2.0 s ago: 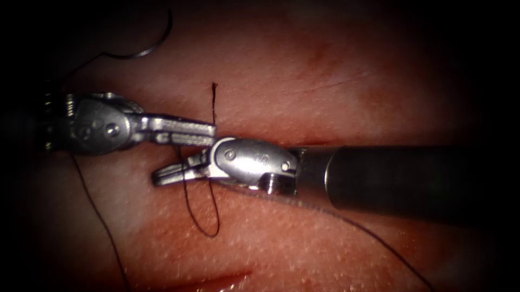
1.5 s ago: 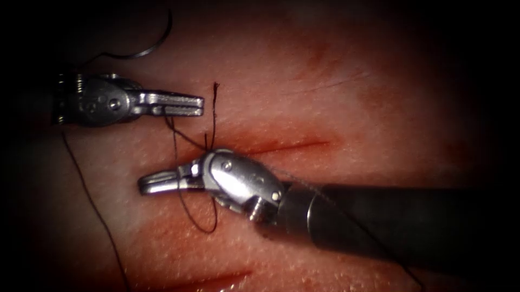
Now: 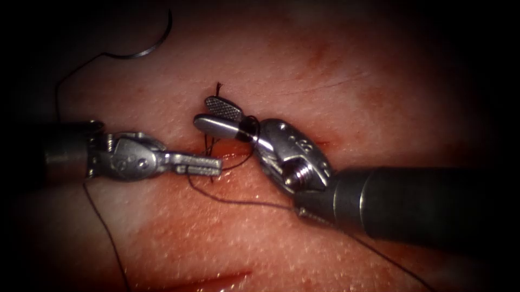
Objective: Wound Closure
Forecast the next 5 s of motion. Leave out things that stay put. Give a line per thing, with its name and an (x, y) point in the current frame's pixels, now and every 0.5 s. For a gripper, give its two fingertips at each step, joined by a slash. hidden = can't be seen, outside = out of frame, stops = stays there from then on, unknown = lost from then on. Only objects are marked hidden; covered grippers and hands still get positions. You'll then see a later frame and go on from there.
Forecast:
long black suture thread: (207, 178) (207, 175) (207, 172) (207, 172) (205, 158) (199, 144) (190, 138) (182, 134) (183, 134) (194, 135) (208, 135)
short black thread piece: (217, 106) (217, 107) (217, 108) (216, 109) (216, 126) (216, 148) (215, 170) (214, 189) (215, 197) (221, 201) (222, 204)
left gripper: (222, 164)/(220, 172) (228, 155)/(227, 163) (235, 145)/(234, 153) (232, 150)/(232, 159) (198, 89)/(198, 97) (199, 36)/(201, 41) outside outside outside outside outside
right gripper: (206, 100)/(194, 120) (212, 92)/(195, 110) (219, 84)/(196, 101) (208, 92)/(203, 95) (209, 114)/(205, 119) (214, 146)/(208, 154) (212, 168)/(207, 175) (209, 188)/(204, 194) (213, 193)/(200, 212) (234, 174)/(210, 215) (238, 141)/(217, 183)

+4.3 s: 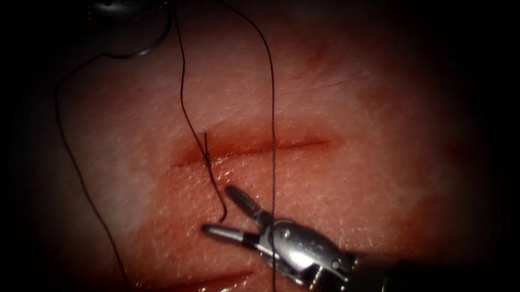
long black suture thread: (188, 135) (203, 135) (214, 135) (219, 135) (222, 135) (227, 135) (233, 136) (239, 136) stops
left gripper: outside outside outside outside outside outside outside outside outside (354, 7)/(355, 14) (362, 7)/(355, 41)
right gripper: (227, 188)/(202, 229) (244, 153)/(223, 195) (207, 127)/(188, 169) (188, 119)/(170, 160) (173, 115)/(155, 155) (226, 96)/(207, 135) (297, 73)/(276, 111) (368, 49)/(346, 87) (408, 37)/(386, 72) (442, 28)/(418, 59) (412, 40)/(388, 75)

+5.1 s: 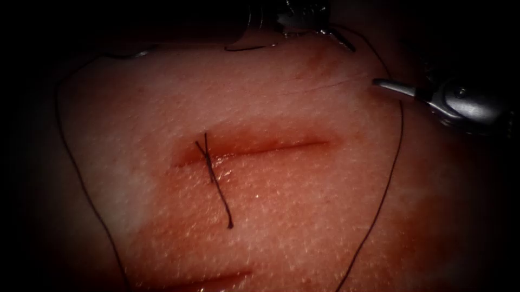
short black thread piece: (224, 204) (224, 204) (224, 204) (224, 204) (224, 204) (224, 203) (217, 196) (203, 182) (203, 178) (201, 186) (196, 189)
left gripper: (364, 6)/(355, 50) (269, 1)/(279, 24) (239, 47)/(250, 99) (242, 123)/(250, 171) (238, 155)/(244, 187) (235, 188)/(238, 204) (224, 198)/(225, 206) (205, 179)/(207, 188) (206, 175)/(207, 183) (205, 182)/(207, 191) (201, 190)/(202, 199)
right gripper: (398, 45)/(373, 82) (365, 61)/(339, 104) (354, 75)/(330, 120) (353, 84)/(328, 130) (351, 87)/(327, 133) (350, 91)/(325, 136) (312, 117)/(295, 164) (231, 165)/(230, 214) (194, 154)/(194, 200) (169, 150)/(170, 194) (175, 149)/(175, 196)

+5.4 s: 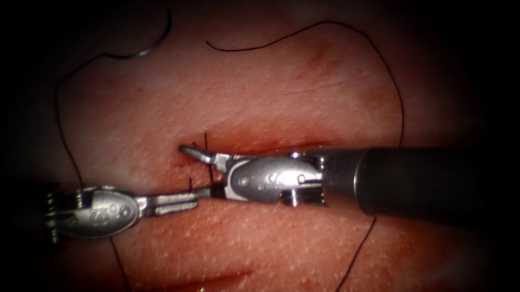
short black thread piece: (193, 192) (164, 147) (147, 120) (146, 118) (144, 111) (154, 115) (140, 143) (145, 145) (137, 134) stops
left gripper: (197, 195)/(197, 204) (169, 149)/(171, 156) (153, 122)/(156, 130) (153, 119)/(158, 143) (147, 108)/(159, 165) (158, 112)/(168, 180) (146, 143)/(149, 215) (150, 140)/(160, 222) (142, 128)/(156, 210) (140, 124)/(157, 206) (140, 119)/(155, 201)
right gripper: (180, 148)/(180, 197) (239, 139)/(234, 188) (273, 135)/(265, 185) (269, 137)/(261, 183) (264, 135)/(255, 174) (257, 134)/(247, 166) (253, 137)/(244, 165) (233, 155)/(229, 167) (180, 134)/(176, 142) (160, 123)/(155, 130) (153, 122)/(148, 129)

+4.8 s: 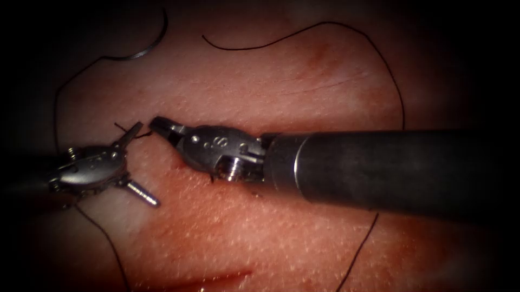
curved suture needle: (147, 47) (147, 47) (147, 47) (147, 47) (147, 47) (147, 47) (147, 47) (147, 47) (145, 49) (163, 65) (240, 127)
long black suture thread: (242, 138) (242, 138) (242, 138) (242, 138) (242, 138) (242, 138) (242, 138) (242, 138) (235, 139) (230, 142) (246, 142)
left gripper: (141, 123)/(158, 204) (137, 112)/(150, 196) (133, 101)/(141, 187) (125, 53)/(142, 124) (128, 6)/(151, 62) (152, 9)/(172, 57) (162, 12)/(187, 52) (170, 17)/(195, 47) (168, 33)/(180, 50) (183, 59)/(187, 71) (274, 134)/(268, 147)
right gripper: (154, 118)/(149, 126) (150, 127)/(146, 134) (146, 136)/(142, 143) (163, 135)/(154, 161) (198, 137)/(183, 182) (246, 147)/(231, 193) (276, 150)/(259, 196) (283, 153)/(266, 198) (294, 152)/(278, 191) (311, 152)/(297, 182) (336, 112)/(327, 152)

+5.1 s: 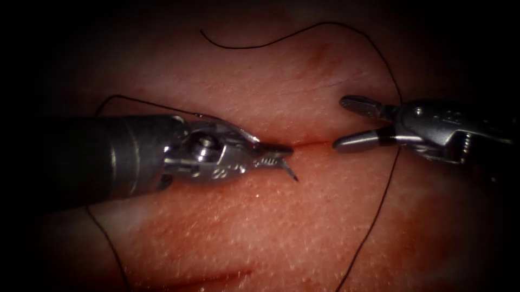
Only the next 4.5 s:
curved suture needle: (256, 140) (263, 150) (269, 159) (269, 157) (269, 155) (278, 129) (289, 107) (294, 101) stops
long black suture thread: (249, 142) (251, 143) (252, 144) (252, 143) (252, 142) (258, 129) (268, 120) (276, 118) (281, 118) (284, 118)
left gripper: (292, 151)/(284, 163) (296, 159)/(292, 167) (299, 166)/(298, 170) (299, 164)/(298, 168) (300, 163)/(298, 167) (290, 134)/(282, 175) (280, 107)/(281, 171) (291, 107)/(296, 152) (297, 120)/(299, 144) (290, 131)/(291, 145)
right gripper: (340, 101)/(333, 145) (290, 101)/(286, 135) (249, 104)/(248, 129) (244, 116)/(242, 137) (238, 129)/(237, 146) (253, 103)/(250, 116) (269, 81)/(265, 90) (275, 77)/(271, 84) (279, 80)/(275, 92) (285, 85)/(281, 106)

